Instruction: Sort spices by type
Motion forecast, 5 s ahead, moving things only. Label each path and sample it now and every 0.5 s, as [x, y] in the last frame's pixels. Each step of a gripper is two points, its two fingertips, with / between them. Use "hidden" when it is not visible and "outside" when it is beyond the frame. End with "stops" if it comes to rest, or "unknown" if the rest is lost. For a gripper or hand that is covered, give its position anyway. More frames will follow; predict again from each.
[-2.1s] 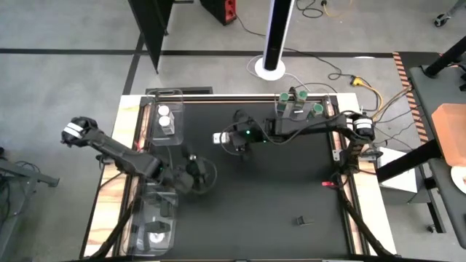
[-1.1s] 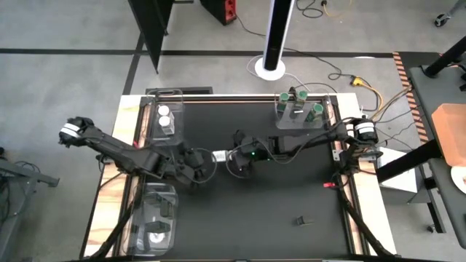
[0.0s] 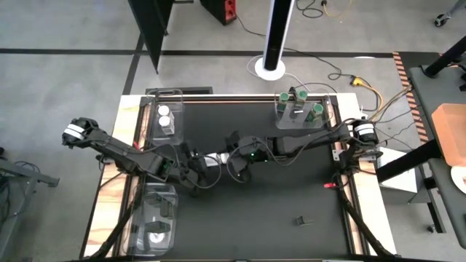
white spice bottle with white cap: [218, 159] [218, 161] [218, 164] [220, 166] [221, 168] [220, 162] [225, 150] [238, 137] [236, 143] stops
left gripper: [211, 154]/[213, 166] [213, 155]/[214, 168] [215, 157]/[216, 171] [217, 158]/[218, 172] [218, 159]/[220, 174] [213, 152]/[219, 170] [206, 140]/[219, 162] [206, 138]/[221, 157] [219, 145]/[228, 168] [222, 141]/[231, 162] [225, 141]/[233, 158]
right gripper: [222, 151]/[225, 164] [229, 150]/[233, 164] [235, 148]/[240, 164] [232, 150]/[239, 168] [221, 155]/[231, 174] [217, 152]/[226, 172] [226, 140]/[228, 158] [239, 130]/[240, 143] [237, 137]/[239, 149] stops

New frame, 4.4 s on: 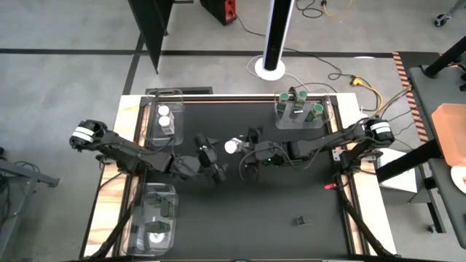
white spice bottle with white cap: [234, 146] [235, 146] [235, 146] [230, 137] [188, 109] [173, 95] hidden hidden hidden hidden hidden
left gripper: [221, 141]/[230, 163] [224, 141]/[233, 159] [227, 140]/[235, 155] [226, 133]/[231, 143] [186, 104]/[191, 114] [169, 90]/[175, 100] [167, 90]/[173, 99] [167, 91]/[173, 101] stops
right gripper: [237, 139]/[239, 151] [237, 139]/[239, 151] [237, 139]/[239, 151] [237, 134]/[236, 153] [248, 132]/[246, 149] [248, 136]/[247, 152] stops

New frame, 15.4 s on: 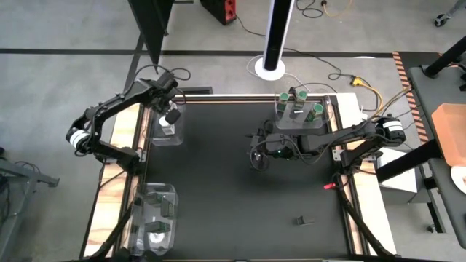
left gripper: [162, 98]/[175, 105] [162, 98]/[177, 106] [164, 87]/[178, 98] [185, 104]/[192, 119] [196, 156]/[197, 160] [200, 166]/[201, 169] stops
right gripper: [245, 135]/[245, 153] [245, 135]/[245, 153] [245, 135]/[245, 153] [246, 143]/[247, 159] [259, 150]/[263, 160] [272, 155]/[277, 162] [283, 164]/[288, 174] [293, 181]/[297, 196] [297, 206]/[300, 225] [293, 213]/[301, 230] [291, 214]/[299, 225]

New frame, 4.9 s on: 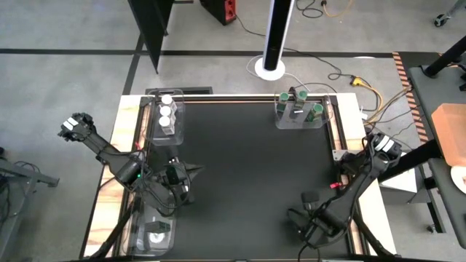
green-labelled spice bottle with black cap: [304, 221] [273, 213] [229, 198] [211, 190] [210, 190] [206, 193] [204, 195] [198, 193] [196, 191] [203, 205] [209, 209]
left gripper: [204, 166]/[205, 169] [200, 172]/[201, 176] [189, 188]/[191, 193] [184, 193]/[191, 203] [186, 189]/[193, 205] [189, 184]/[197, 203] [192, 189]/[197, 202] [188, 189]/[193, 200] [187, 188]/[191, 200] [193, 201]/[197, 212] [198, 205]/[201, 217]
right gripper: [296, 215]/[304, 227] [272, 206]/[278, 219] [231, 192]/[234, 203] [216, 184]/[217, 195] [215, 183]/[216, 195] [211, 186]/[213, 198] [210, 188]/[211, 200] [221, 182]/[225, 197] [235, 189]/[239, 198] [232, 200]/[239, 206] [233, 201]/[244, 212]

